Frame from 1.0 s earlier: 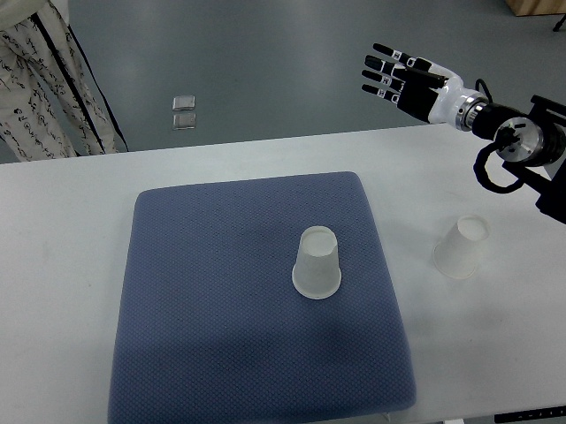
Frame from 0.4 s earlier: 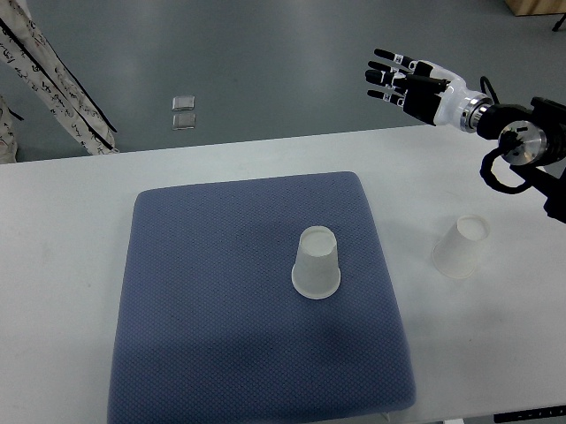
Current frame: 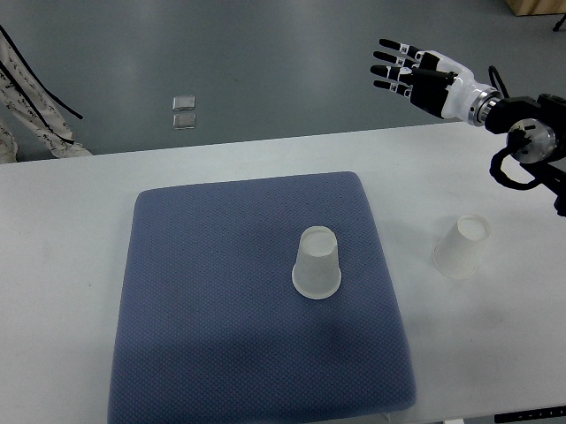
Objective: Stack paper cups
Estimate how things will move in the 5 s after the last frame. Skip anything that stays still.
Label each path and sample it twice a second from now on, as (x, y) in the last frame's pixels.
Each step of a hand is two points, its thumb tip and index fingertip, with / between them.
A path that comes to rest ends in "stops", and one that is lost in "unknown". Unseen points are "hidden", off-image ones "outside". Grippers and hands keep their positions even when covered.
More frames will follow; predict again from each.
white paper cup: (462, 247) (462, 247) (462, 247) (462, 247) (462, 247) (459, 240) (454, 223) (401, 186) (345, 203) (324, 219) (322, 231)
robot hand: (371, 69)/(380, 42) (391, 133)/(379, 85) (444, 190)/(405, 136) (485, 241)/(437, 195) (487, 256)/(442, 210) (480, 246)/(445, 215) (474, 227)/(442, 201) (424, 186)/(386, 166) (371, 199)/(325, 185) (350, 213)/(300, 201) (350, 223)/(290, 204)

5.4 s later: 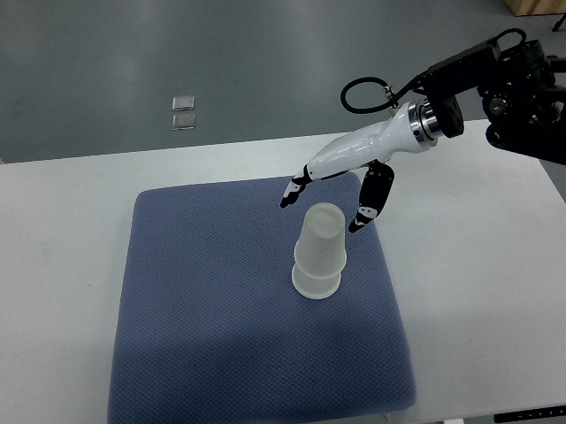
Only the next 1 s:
white paper cup: (321, 240) (317, 259) (317, 259)
robot hand: (350, 231)/(282, 206) (334, 204)/(270, 153) (318, 128)/(309, 78)

